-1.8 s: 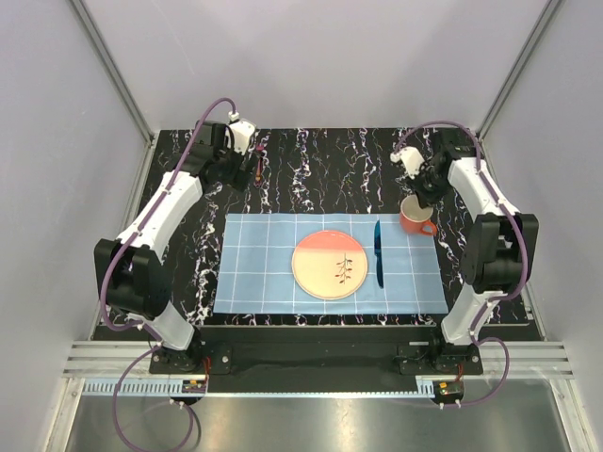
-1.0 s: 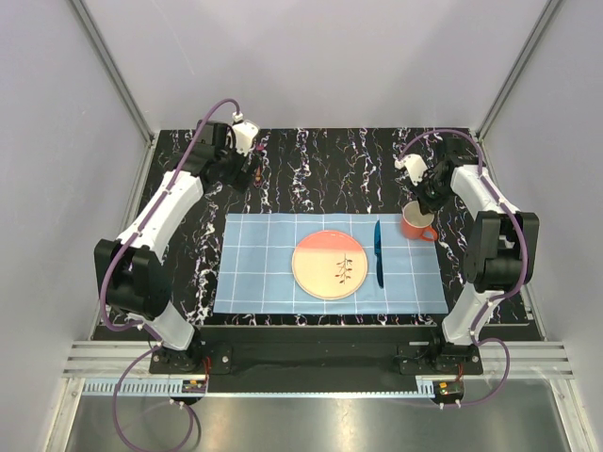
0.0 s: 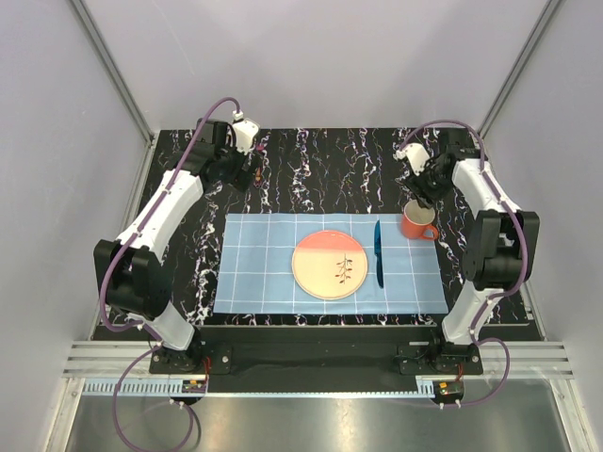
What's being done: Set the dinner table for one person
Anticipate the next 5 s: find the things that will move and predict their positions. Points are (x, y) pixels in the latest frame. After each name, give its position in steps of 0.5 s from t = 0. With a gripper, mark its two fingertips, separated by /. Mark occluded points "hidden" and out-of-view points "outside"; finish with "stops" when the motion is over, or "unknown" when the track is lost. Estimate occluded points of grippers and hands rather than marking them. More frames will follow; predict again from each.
robot's left gripper: (223, 164)/(250, 180) (231, 167)/(258, 181) (239, 166)/(265, 173) (251, 163)/(277, 167) (250, 163)/(276, 168) (243, 171)/(270, 174) (243, 176)/(268, 177) (247, 176)/(265, 176) (254, 176)/(257, 175) stops
robot's right gripper: (420, 205)/(432, 193) (428, 156)/(448, 136) (418, 143)/(440, 121) (409, 148)/(430, 124) (405, 149)/(425, 125) (402, 148)/(423, 124) (401, 148)/(421, 125) (401, 147)/(422, 123) (400, 148)/(420, 124) stops

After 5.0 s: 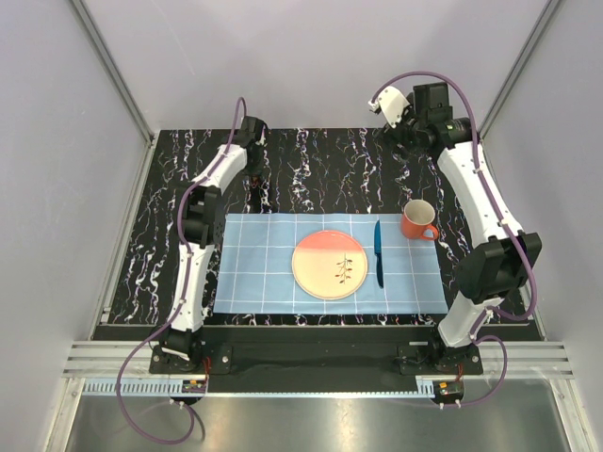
iridescent purple fork: (257, 164) (255, 161) (254, 164) (249, 172) (250, 212) (261, 239) (264, 249) (264, 256) (266, 256) (271, 255) (271, 255)
robot's left gripper: (252, 175)/(256, 175) (251, 173)/(255, 174) (250, 177)/(254, 177) (245, 183)/(249, 183) (245, 226)/(249, 227) (254, 251)/(258, 251) (258, 261)/(262, 261) (260, 270)/(263, 271) (263, 270)/(266, 270) (265, 269)/(273, 270) (267, 265)/(277, 266)
robot's right gripper: (397, 150)/(417, 126) (390, 157)/(408, 133) (384, 166)/(400, 143) (380, 177)/(396, 153) (373, 178)/(388, 155) (368, 183)/(382, 160) stops

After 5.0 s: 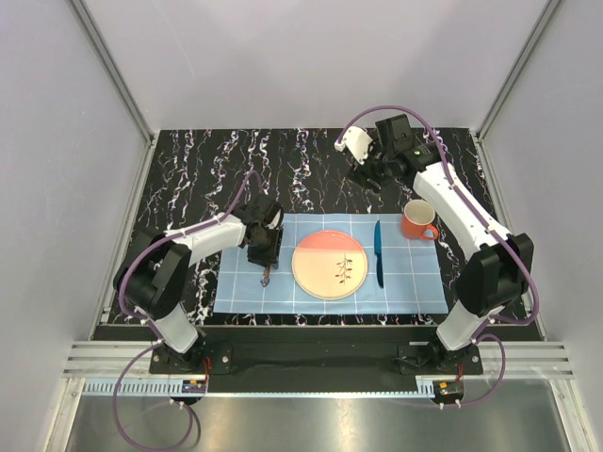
robot's left gripper: (267, 265)/(277, 266) (268, 264)/(278, 265) (270, 261)/(280, 262) (251, 252)/(262, 253) (246, 265)/(258, 267) (248, 266)/(262, 270) (255, 268)/(268, 272) (251, 266)/(265, 270) (234, 259)/(250, 263) (232, 259)/(246, 263) (226, 252)/(227, 252)

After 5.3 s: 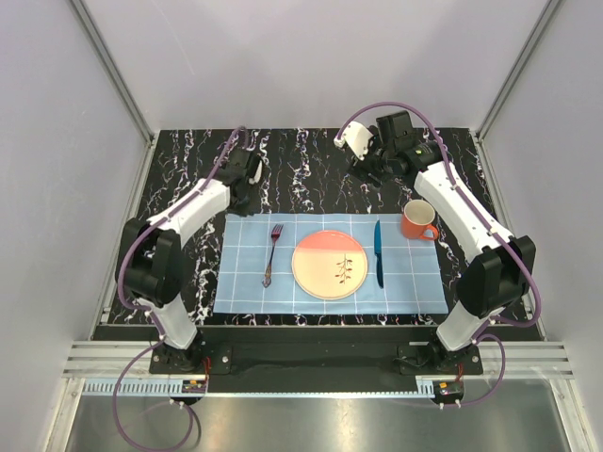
robot's left gripper: (242, 215)/(242, 215) (283, 209)/(283, 209) (291, 216)/(291, 216) (286, 231)/(286, 231) (284, 235)/(284, 235) (288, 230)/(288, 230) (283, 221)/(284, 221) (253, 212)/(270, 218) (264, 228)/(279, 234) (267, 230)/(283, 235) (268, 234)/(283, 239)

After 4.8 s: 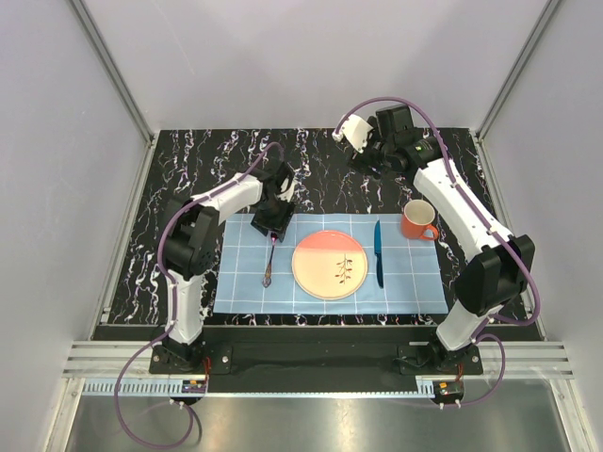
robot's left gripper: (268, 235)/(283, 240) (271, 234)/(281, 237) (272, 234)/(280, 237) (270, 233)/(278, 236) (267, 233)/(276, 235) (267, 233)/(275, 235) (259, 233)/(281, 236) (239, 223)/(269, 227) (205, 139)/(240, 147) (161, 176)/(196, 186) (147, 192)/(183, 198)
robot's right gripper: (368, 169)/(382, 144) (367, 169)/(380, 144) (366, 168)/(379, 143) (366, 167)/(379, 142) (365, 168)/(378, 143) (365, 170)/(377, 145) (364, 170)/(377, 145) (363, 170)/(377, 144) (393, 135)/(421, 109) (477, 181)/(513, 167) (483, 191)/(520, 182)

